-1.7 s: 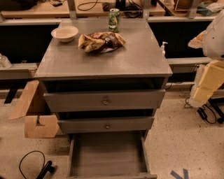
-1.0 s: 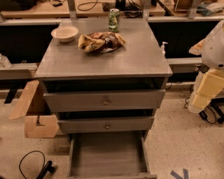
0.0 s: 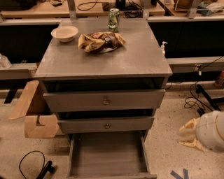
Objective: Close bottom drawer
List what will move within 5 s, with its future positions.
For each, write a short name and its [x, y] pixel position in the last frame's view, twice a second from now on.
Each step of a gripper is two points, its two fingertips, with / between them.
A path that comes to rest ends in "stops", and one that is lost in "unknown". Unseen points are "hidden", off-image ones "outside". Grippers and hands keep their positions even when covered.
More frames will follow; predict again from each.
robot gripper with yellow fingers: [179, 130]/[178, 142] [175, 140]/[175, 147] [167, 150]/[167, 156] [157, 162]/[157, 167] [147, 174]/[147, 177] [144, 176]/[144, 178] [141, 178]/[141, 178] [137, 178]/[138, 178] stops

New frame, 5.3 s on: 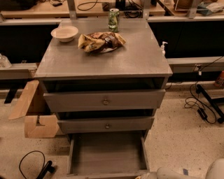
grey wooden drawer: [109, 155] [109, 153] [109, 151] [109, 149] [108, 146] [108, 143] [108, 140] stops
robot gripper with yellow fingers: [135, 178]/[135, 178] [128, 178]/[128, 178] [126, 177]/[126, 178] [122, 172]/[122, 175] [118, 165]/[118, 168] [117, 159]/[117, 162] [117, 156]/[117, 158] [116, 156]/[116, 158] [115, 156]/[115, 159] [116, 155]/[114, 165] [117, 154]/[117, 174]

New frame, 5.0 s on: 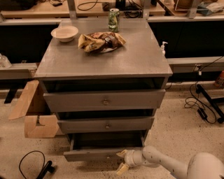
grey wooden drawer: [108, 140] [108, 140] [108, 140] [108, 140] [108, 140] [108, 140] [108, 140] [107, 137] [107, 136] [107, 134] [107, 132]
robot gripper with yellow fingers: [117, 154]/[117, 174] [117, 154]/[117, 174] [116, 156]/[115, 167] [117, 158]/[116, 163] [122, 161]/[122, 164] [125, 161]/[125, 164] [122, 158]/[122, 160] [122, 155]/[122, 157] [122, 152]/[122, 154] [123, 150]/[123, 152] [124, 147]/[124, 149]

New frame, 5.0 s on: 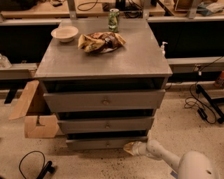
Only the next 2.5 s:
robot gripper with yellow fingers: [124, 147]/[124, 149] [123, 144]/[123, 146] [123, 146]/[123, 148] [134, 149]/[134, 151] [154, 145]/[153, 148] [169, 140]/[168, 143]

